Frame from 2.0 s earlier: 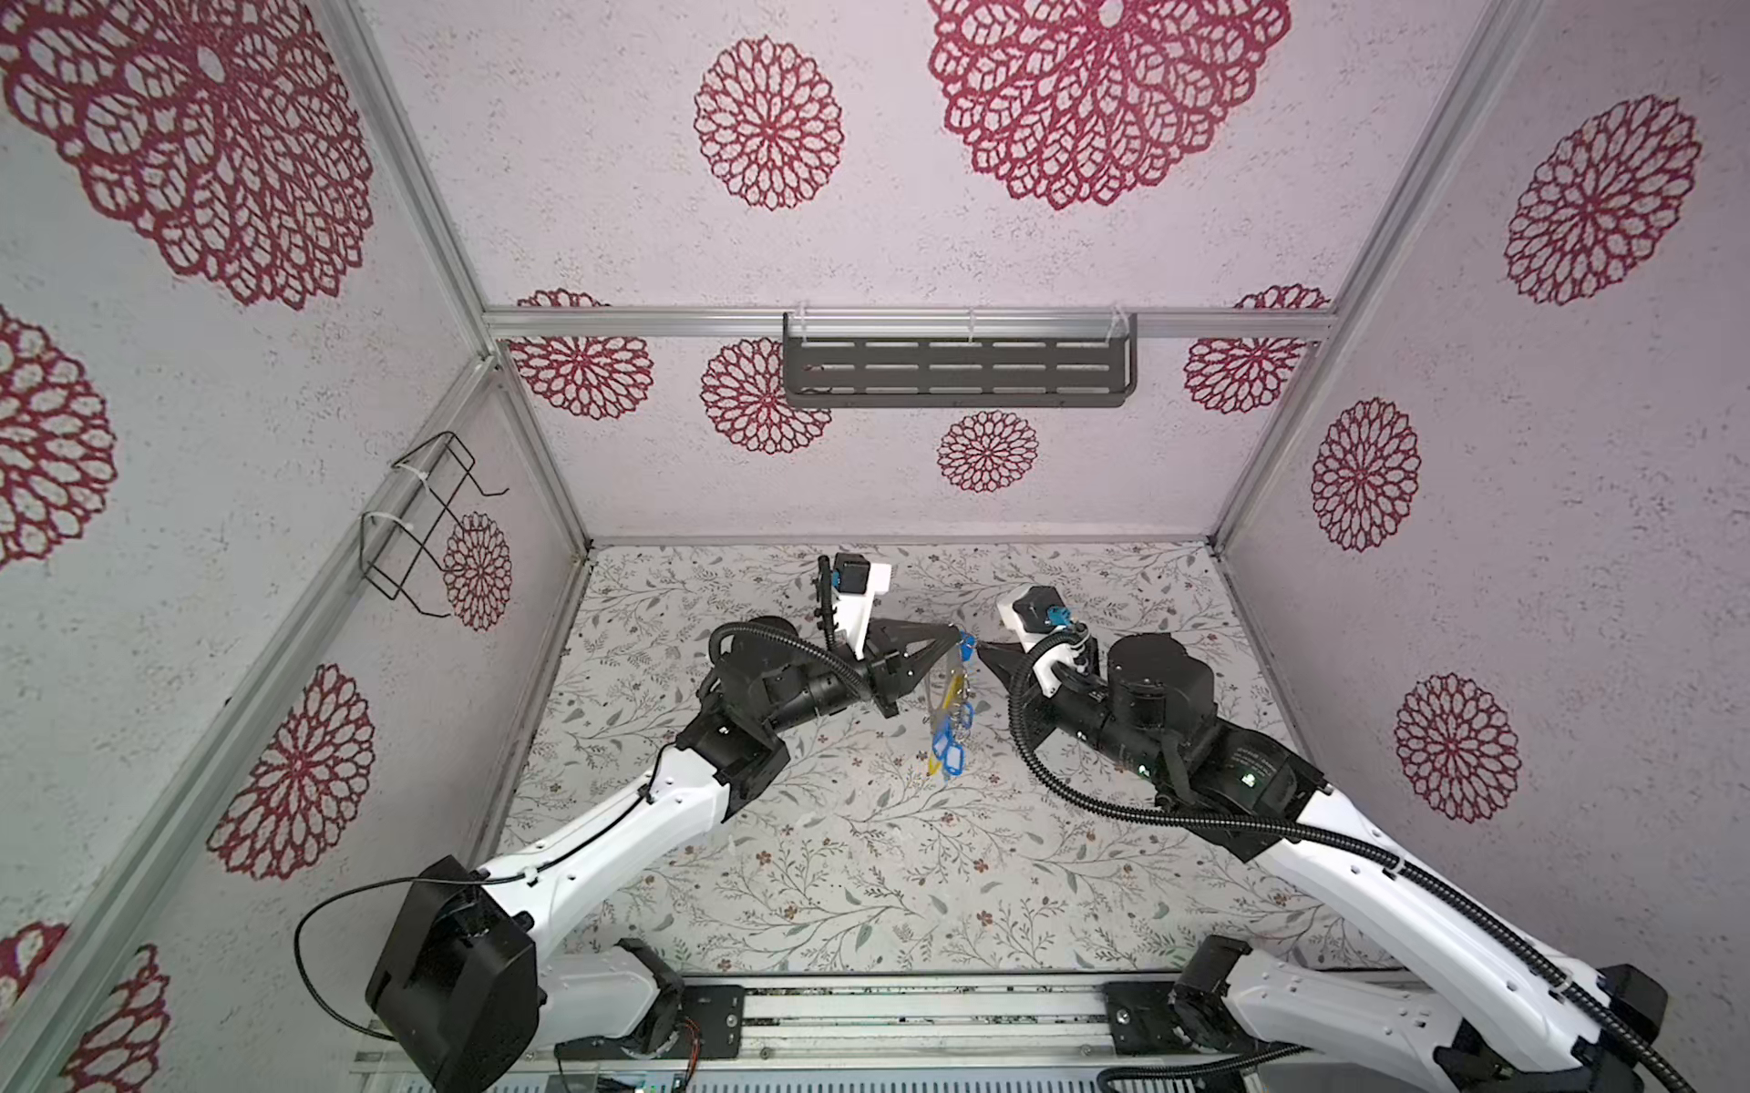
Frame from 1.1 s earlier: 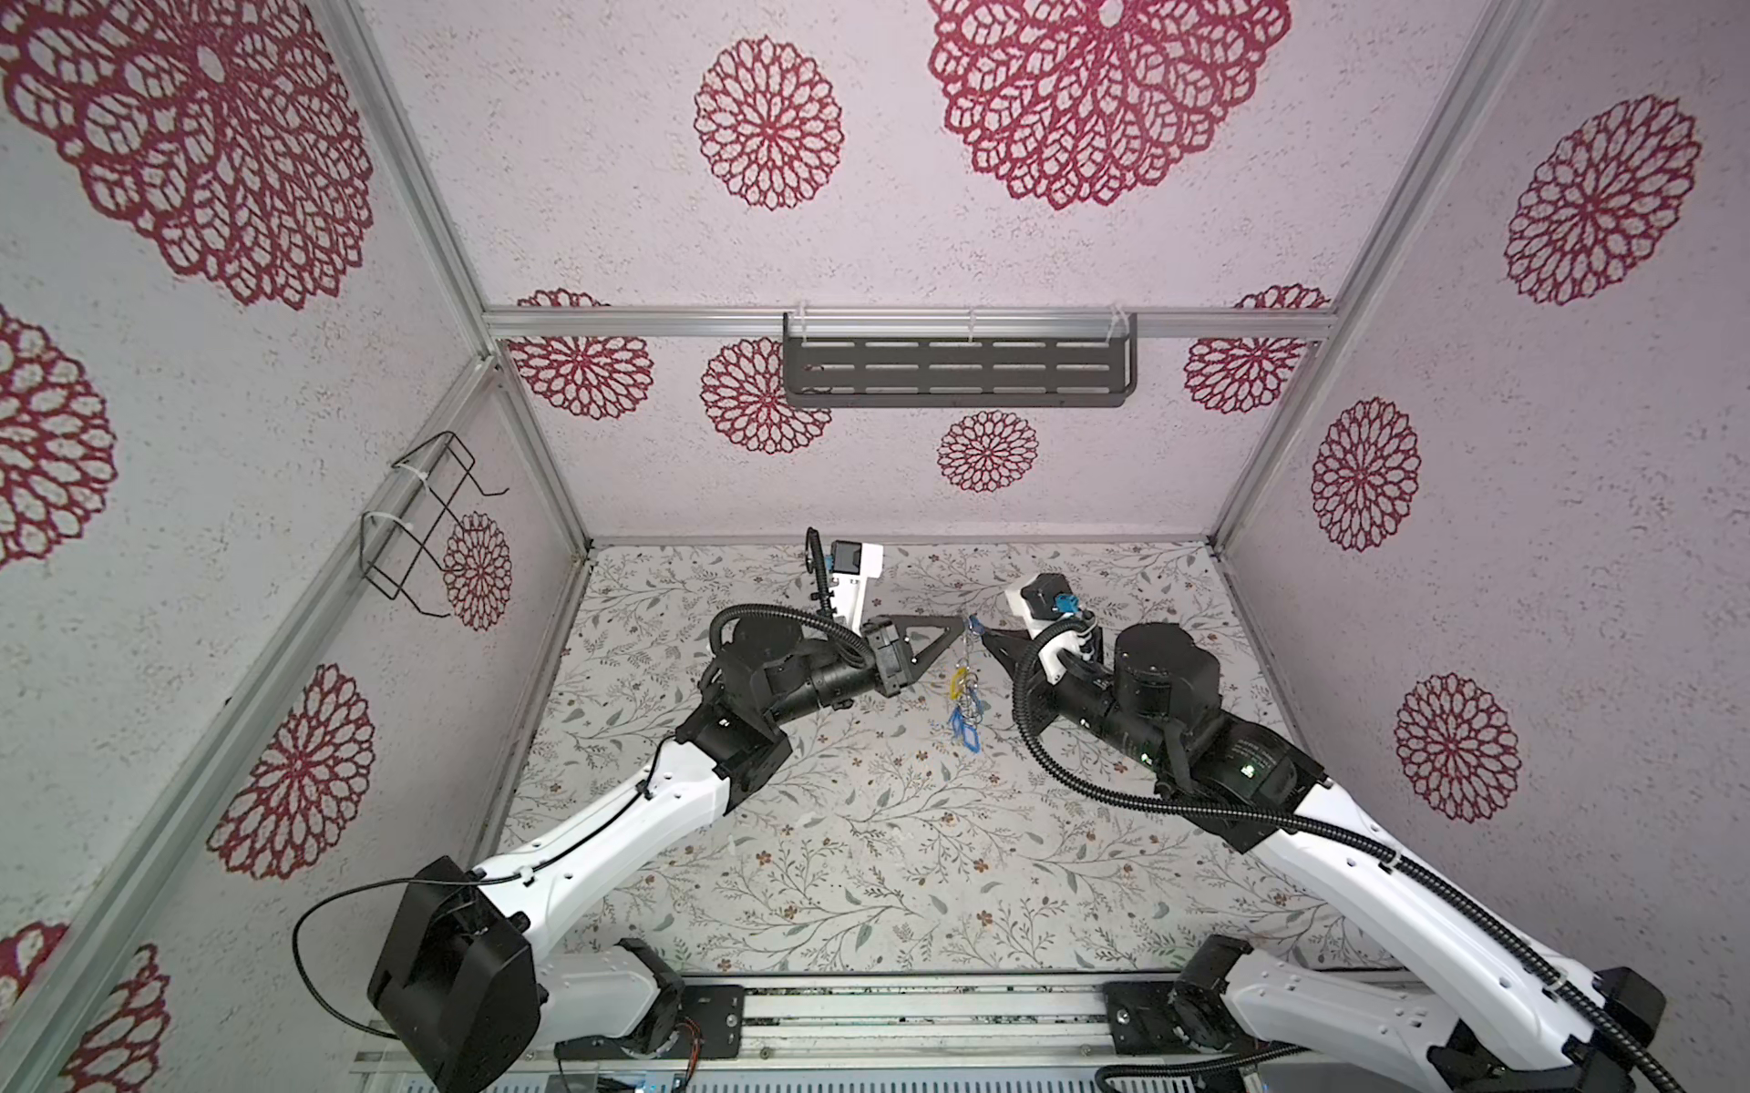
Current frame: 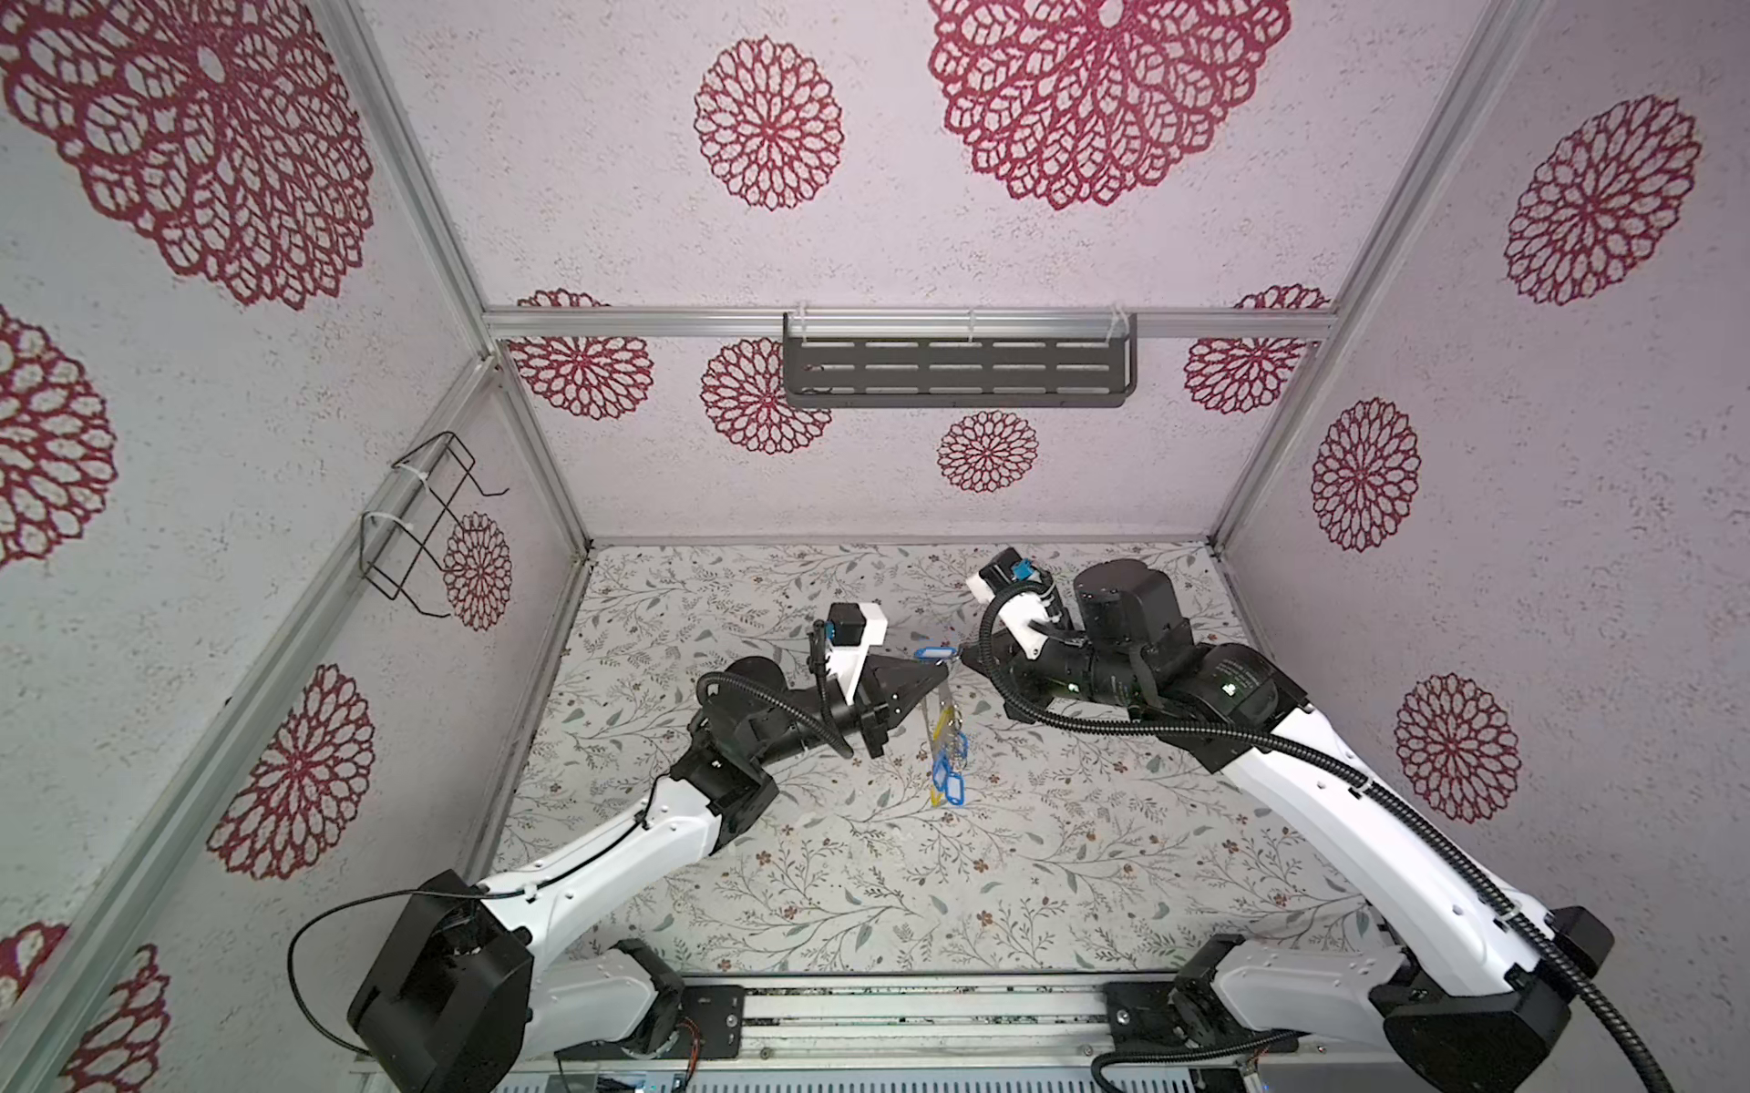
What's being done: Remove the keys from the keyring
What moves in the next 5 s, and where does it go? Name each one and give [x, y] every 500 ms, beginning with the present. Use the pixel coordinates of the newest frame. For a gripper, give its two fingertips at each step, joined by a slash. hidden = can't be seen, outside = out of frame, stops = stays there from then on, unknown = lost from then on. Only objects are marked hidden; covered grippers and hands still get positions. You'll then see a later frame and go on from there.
large metal keyring with tagged keys: [943, 730] [941, 730] [940, 723] [938, 713] [930, 705] [925, 691] [930, 689] [932, 691] [937, 718] [946, 737] [954, 743]
key with blue tag: [935, 653] [947, 671] [948, 675] [943, 669] [938, 648] [935, 642] [935, 648] [932, 648] [941, 670] [948, 688] [954, 694]
robot's left gripper: [947, 673]/[947, 673] [941, 682]/[941, 682] [933, 677]/[933, 677] [932, 663]/[932, 663] [928, 652]/[928, 652] [922, 636]/[922, 636] [920, 632]/[920, 632] [919, 637]/[919, 637] [936, 686]/[936, 686] stops
robot's right gripper: [968, 651]/[969, 651] [963, 662]/[964, 661] [958, 659]/[959, 658] [953, 656]/[954, 655] [949, 648]/[949, 648] [942, 642]/[942, 641] [931, 650]/[932, 650] [933, 649]/[934, 648] [959, 675]/[960, 674] [965, 690]/[966, 689] [971, 689]/[972, 688]

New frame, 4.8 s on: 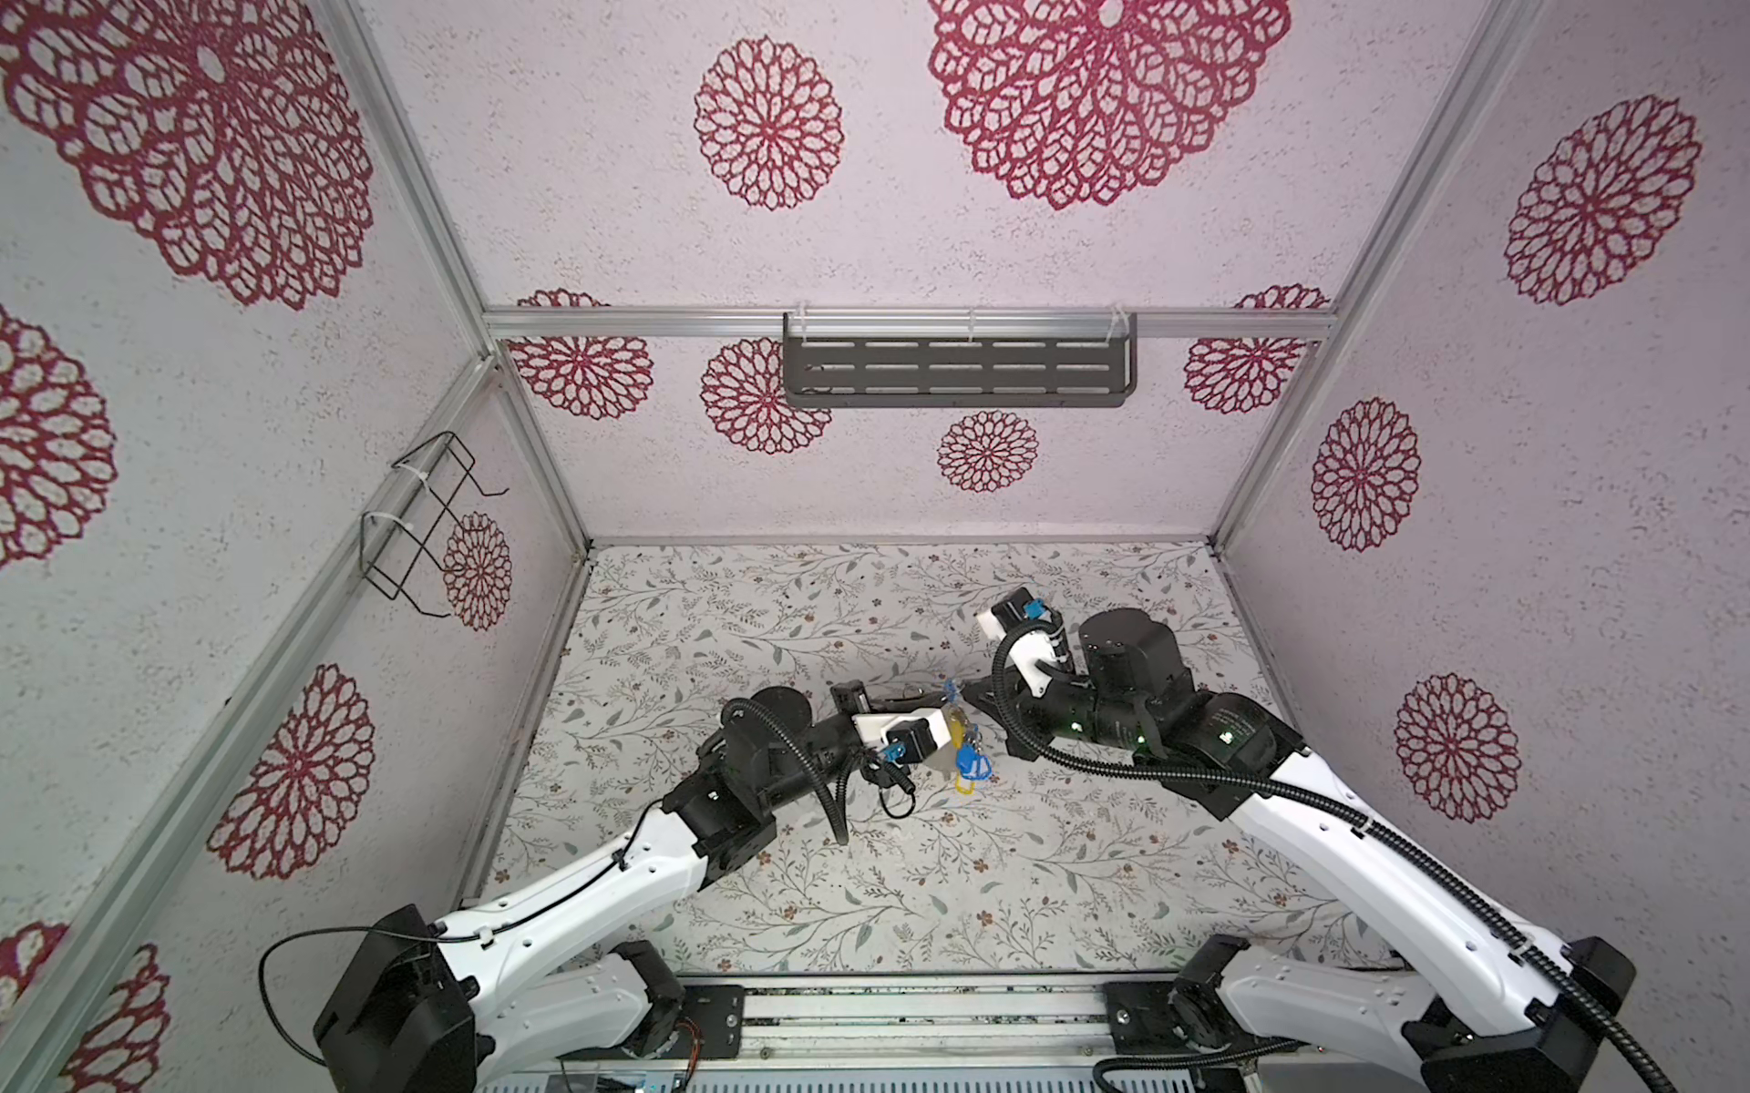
large metal keyring with tagged keys: [954, 741] [954, 746] [954, 735] [941, 728] [943, 727] [939, 726] [949, 718] [959, 704] [954, 702] [939, 698] [935, 692]
key with blue tag: [951, 691] [957, 697] [968, 689] [959, 684] [959, 678] hidden hidden hidden hidden [943, 622] [940, 619]
robot's left gripper: [940, 698]/[940, 698] [944, 694]/[944, 694] [956, 686]/[956, 686] [950, 686]/[950, 686] [957, 679]/[957, 679] [955, 672]/[955, 672] [958, 663]/[958, 663] [957, 647]/[957, 647] [950, 641]/[950, 641] stops
robot's right gripper: [968, 690]/[969, 689] [971, 691]/[972, 690] [973, 675]/[974, 675] [972, 666]/[974, 665] [949, 657]/[950, 656] [938, 653]/[939, 652] [950, 637]/[951, 636] [936, 625]/[936, 624] [933, 620]/[937, 617] [963, 609]/[984, 589] [975, 633]/[985, 623]

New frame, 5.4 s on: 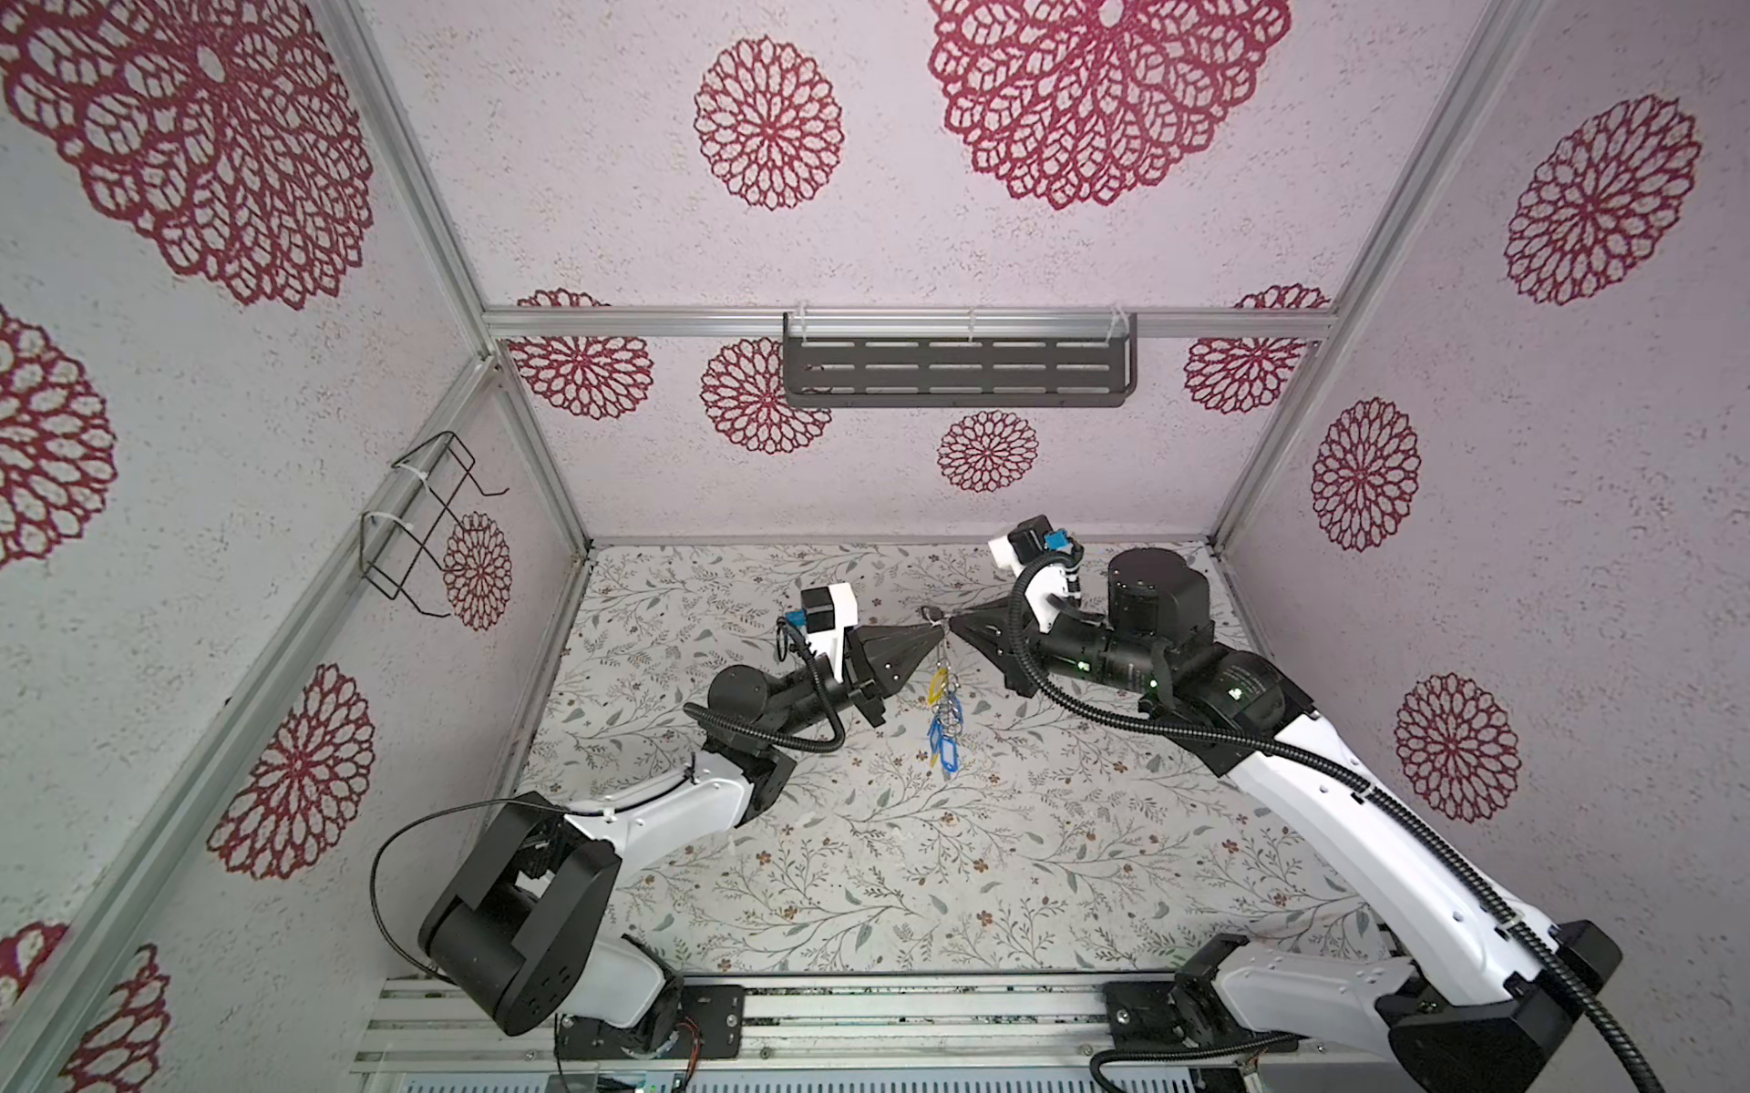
large metal keyring with tagged keys: [943, 694] [960, 710] [938, 691] [936, 674] [935, 666] [935, 664] [935, 662] [931, 659] [921, 664] [891, 622] [911, 654]
key with blue tag: [935, 615] [941, 631] [935, 623] [927, 605] [924, 597] [924, 594] [924, 591] [918, 586] [911, 583] stops
robot's left gripper: [942, 633]/[942, 633] [951, 644]/[951, 644] [946, 637]/[946, 637] [934, 615]/[934, 615] [931, 607]/[931, 607] [930, 603]/[930, 603] [929, 602]/[929, 602] [926, 597]/[926, 597] [922, 592]/[922, 592] [919, 590]/[919, 590] [922, 594]/[932, 607]
robot's right gripper: [951, 624]/[956, 619] [924, 582]/[930, 576] [996, 593]/[1005, 585] [967, 616]/[970, 611] [956, 606]/[959, 597] [940, 606]/[942, 598] [935, 602]/[936, 601] stops

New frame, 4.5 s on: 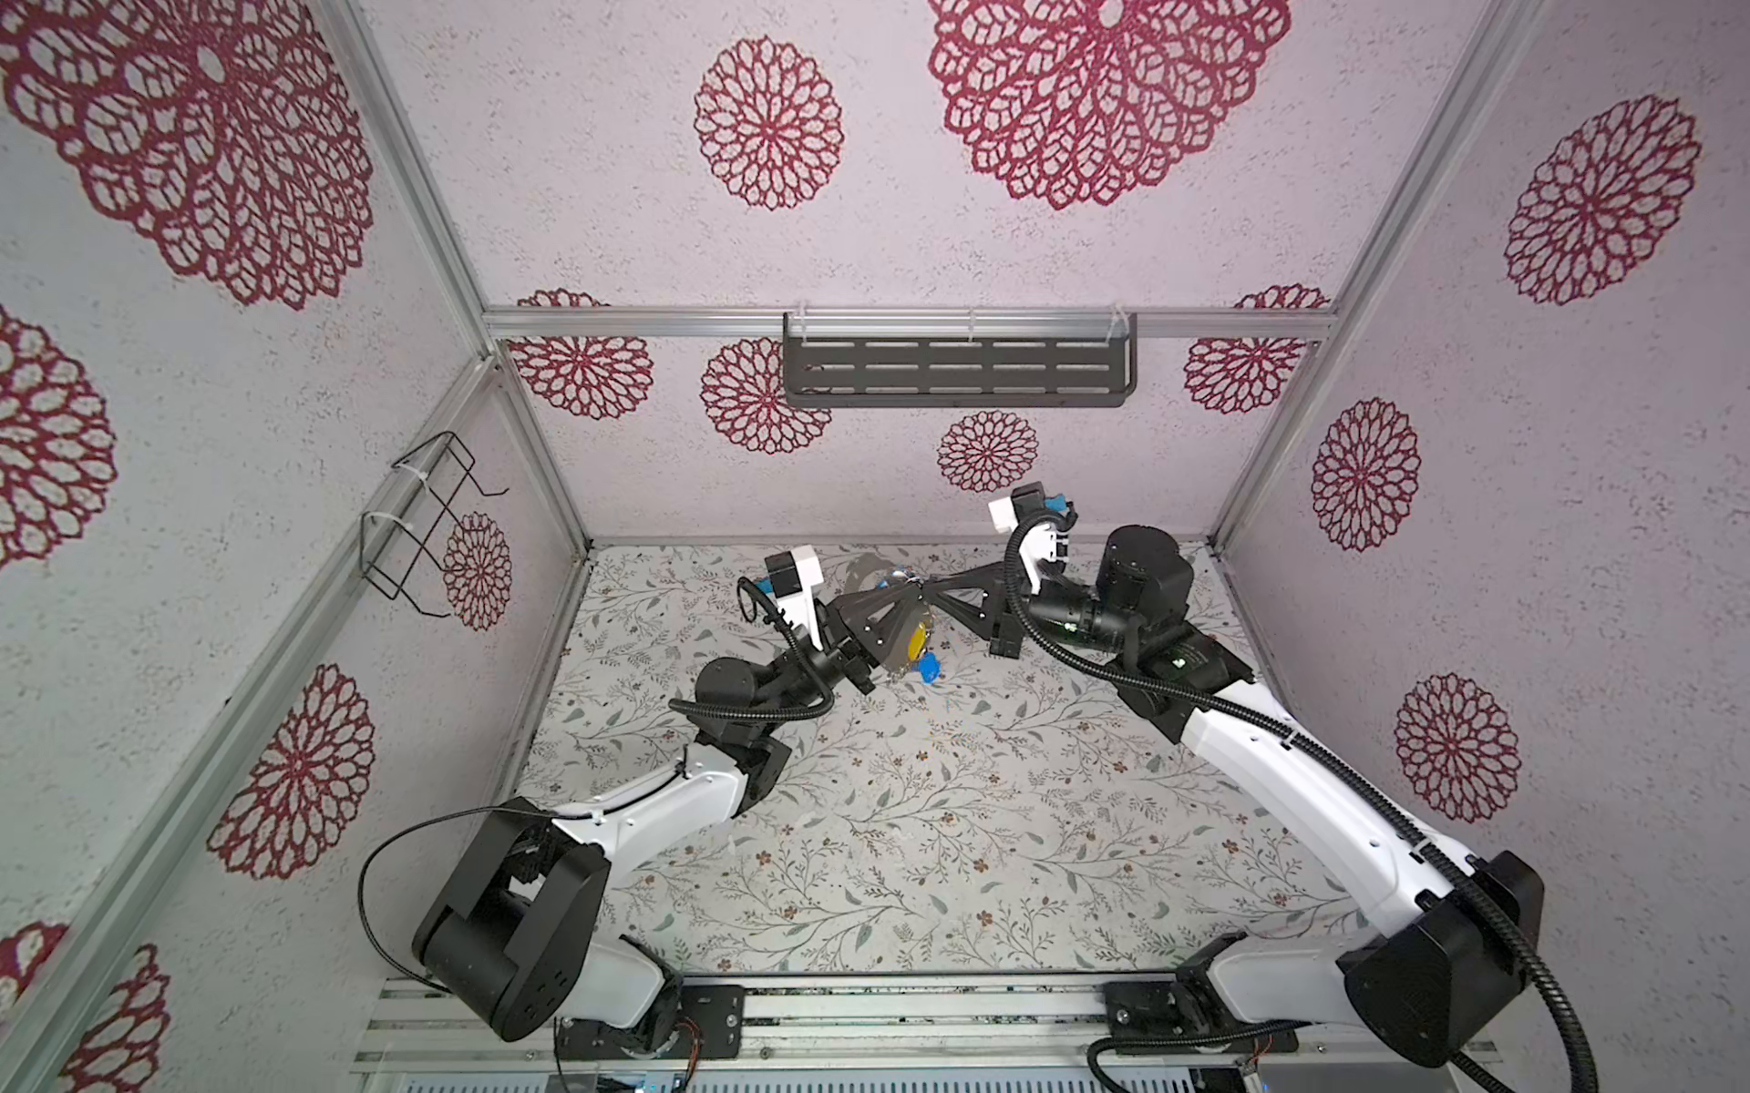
large metal keyring with tagged keys: [889, 618] [912, 656] [937, 672] [946, 687] [938, 697] [936, 704] [952, 686] [950, 680] [946, 676] [935, 668] [925, 662]
key with blue tag: [900, 577] [902, 587] [925, 609] [938, 637] [935, 648] hidden hidden hidden hidden hidden [924, 631]
robot's left gripper: [919, 590]/[919, 590] [921, 595]/[932, 610] [883, 638]/[899, 665] [889, 632]/[901, 675] [909, 634]/[914, 673] [919, 645]/[921, 671] [919, 659]/[919, 659] [911, 657]/[911, 657] [933, 648]/[933, 648] [954, 643]/[955, 645] [866, 587]/[902, 616]
robot's right gripper: [921, 592]/[921, 592] [929, 599]/[929, 599] [947, 624]/[948, 623] [949, 645]/[950, 645] [948, 653]/[948, 652] [944, 657]/[945, 656] [944, 657]/[945, 657] [947, 646]/[948, 645] [942, 620]/[943, 620] stops

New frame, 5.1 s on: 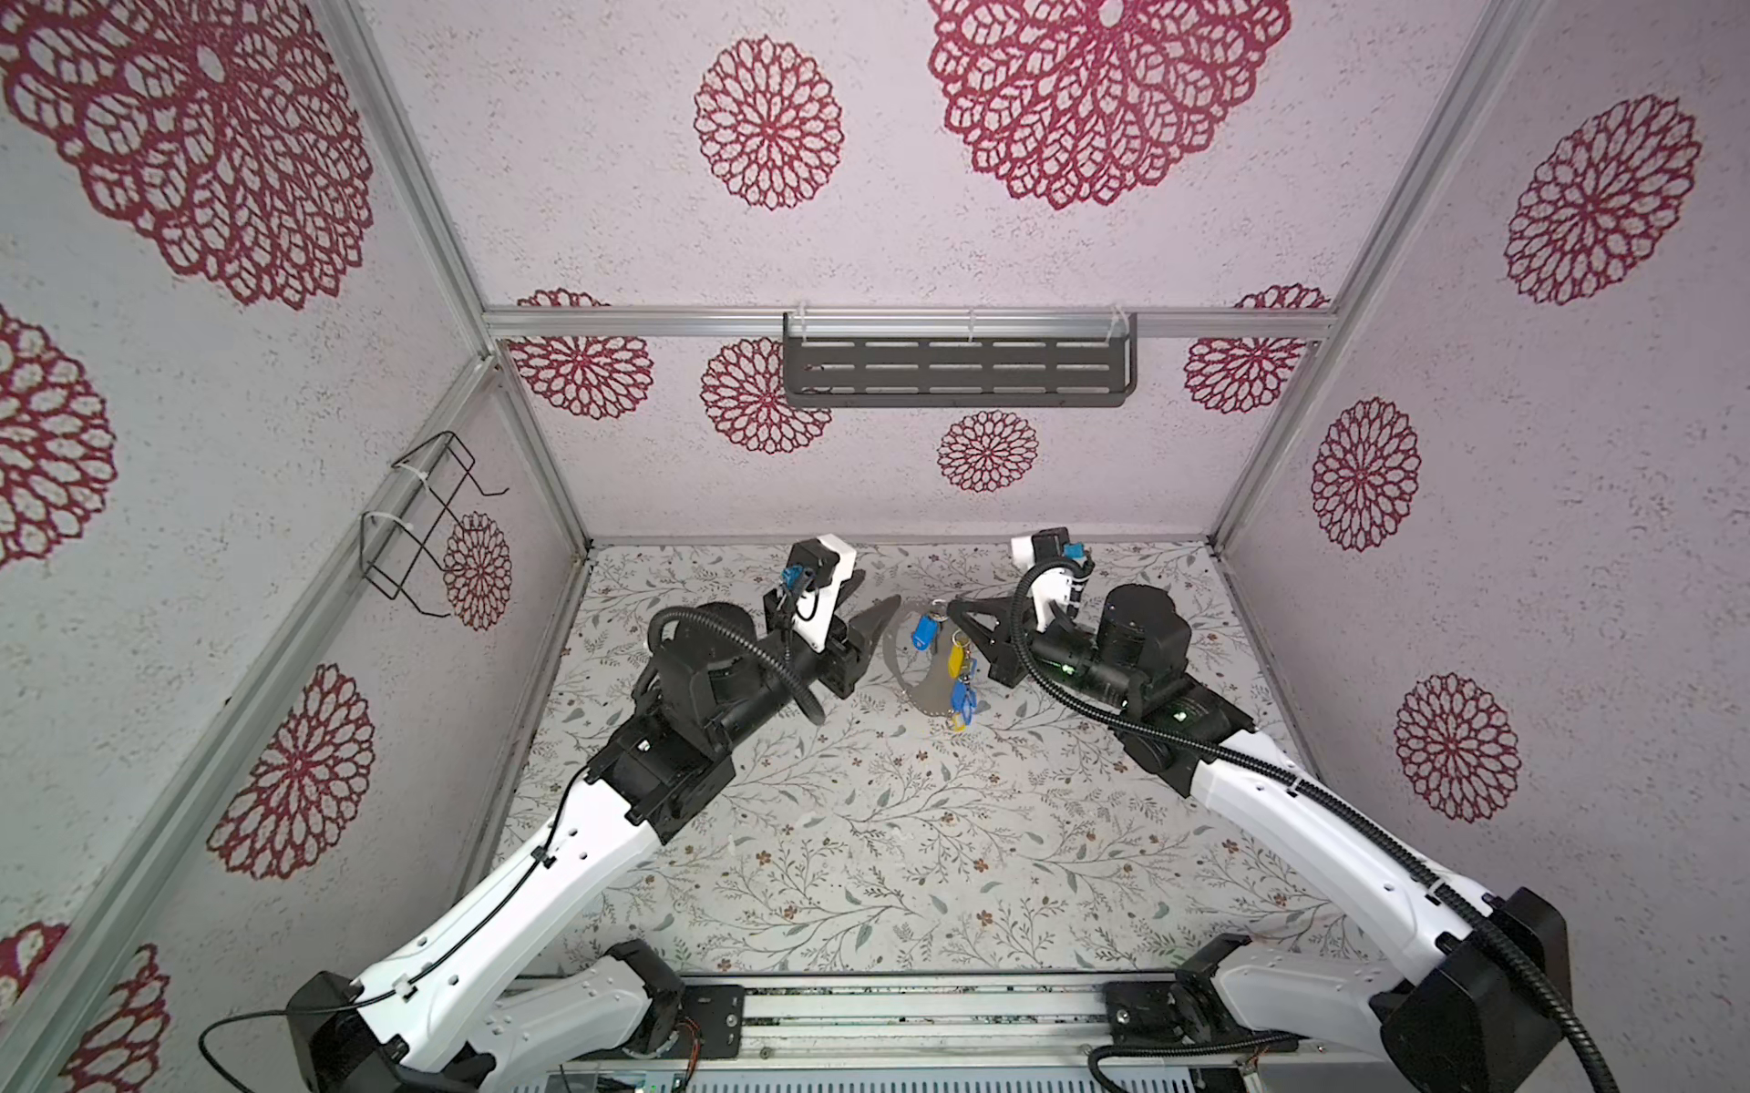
large metal keyring with tagged keys: [924, 661] [919, 664] [913, 664] [913, 664] [924, 675] [911, 694] stops
key with blue tag: [924, 631] [922, 628] [919, 634] [919, 637] [913, 645] [902, 657] [894, 661] stops
robot's left gripper: [864, 577]/[896, 600] [905, 587]/[918, 594] [923, 601]/[934, 607] [930, 603]/[934, 605] [927, 612]/[927, 612] [906, 627]/[906, 627] stops
robot's right gripper: [951, 607]/[951, 606] [953, 605]/[954, 604] [948, 603]/[949, 602] [946, 606]/[946, 606] [946, 613]/[952, 608] [959, 611]/[961, 608] [933, 635]/[934, 630] [915, 646]/[916, 639] [924, 636]/[927, 629] [915, 636]/[916, 629] [912, 633]/[912, 633]

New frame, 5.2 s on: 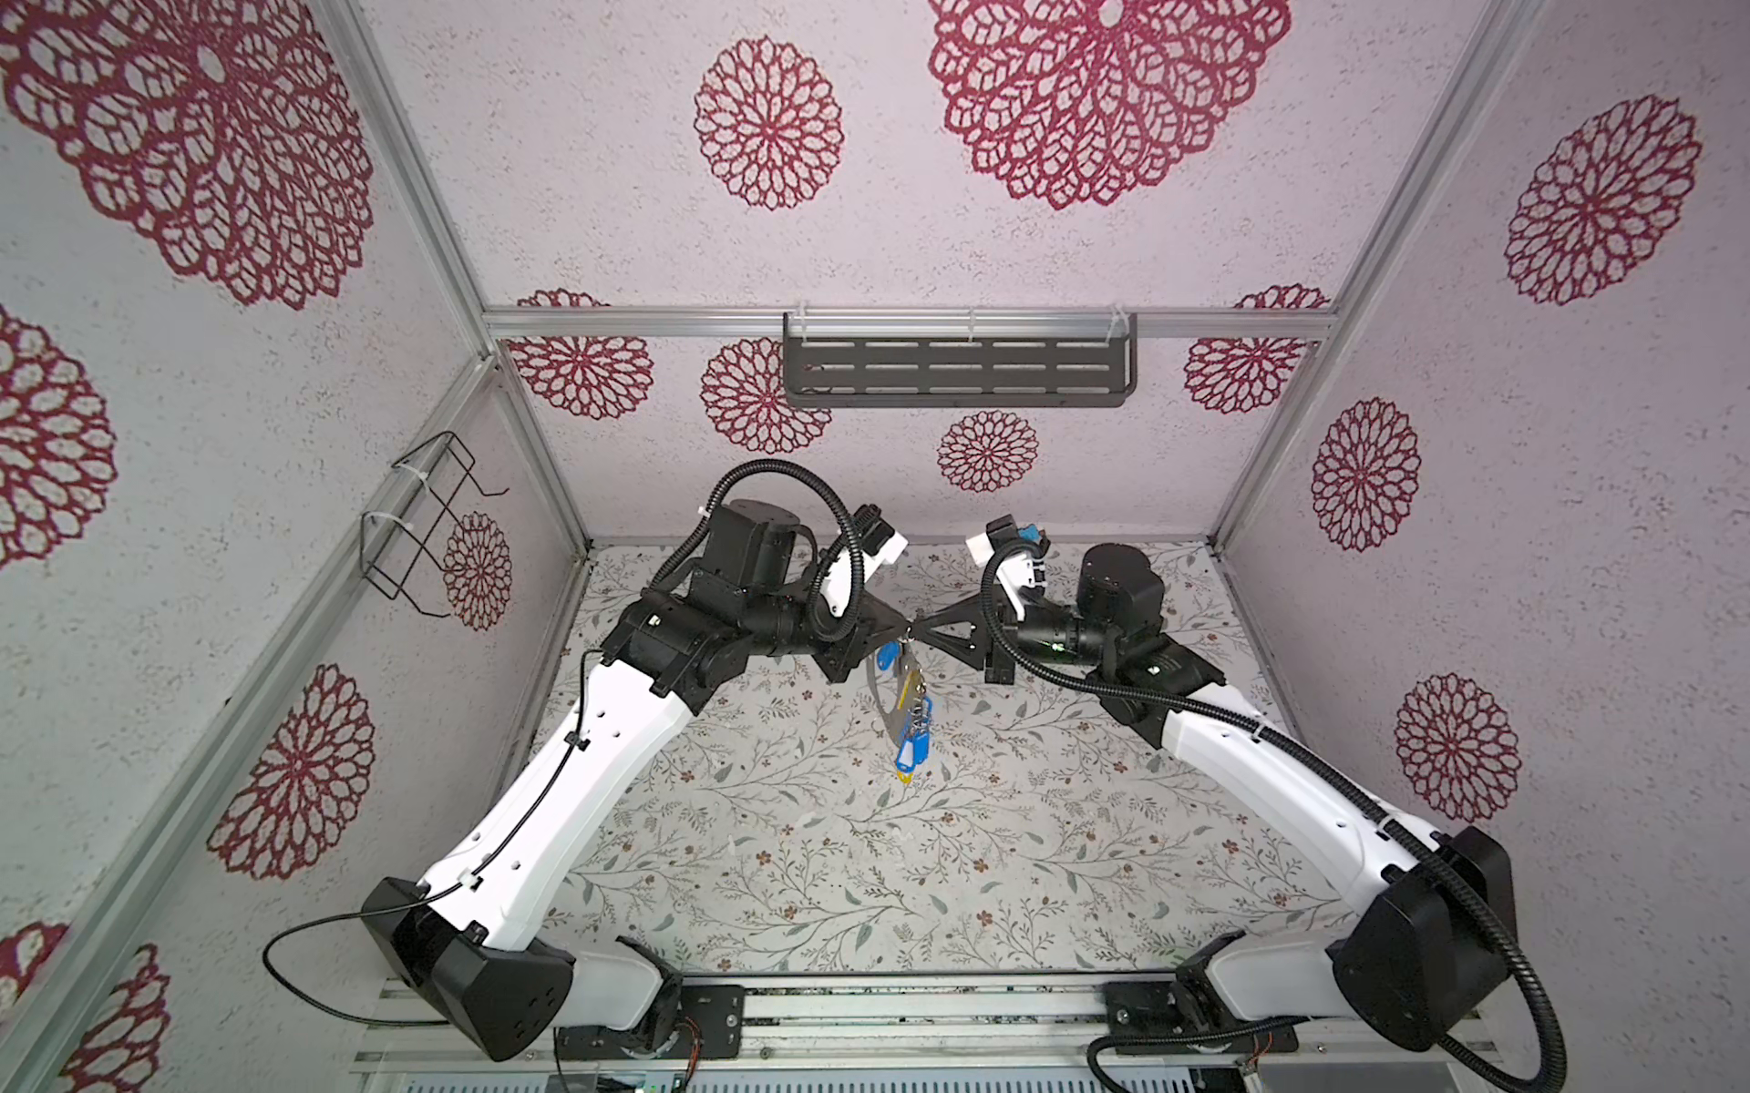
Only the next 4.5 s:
large metal keyring with tagged keys: [900, 700] [913, 682] [911, 699] [914, 702] [914, 687] [925, 659] [934, 646] [940, 695] [955, 768] [965, 817]
key with blue tag: [886, 656] [904, 648] [894, 662] [895, 665] [899, 659] [904, 647] [912, 644] [902, 648] [869, 645] [848, 642]
robot's left gripper: [903, 623]/[908, 628] [859, 652]/[884, 690] [879, 614]/[895, 652] [896, 637]/[900, 649] [901, 643]/[901, 643] [906, 632]/[906, 632] [908, 625]/[908, 625] [915, 633]/[915, 633] [895, 641]/[895, 641] [816, 677]/[816, 677]
robot's right gripper: [911, 629]/[911, 629] [921, 621]/[921, 620] [916, 639]/[916, 639] [915, 637]/[915, 637] [916, 619]/[916, 619] [905, 597]/[905, 596] [902, 588]/[903, 588] [897, 597]/[897, 597] [983, 600]/[983, 600] [994, 715]/[1017, 714]

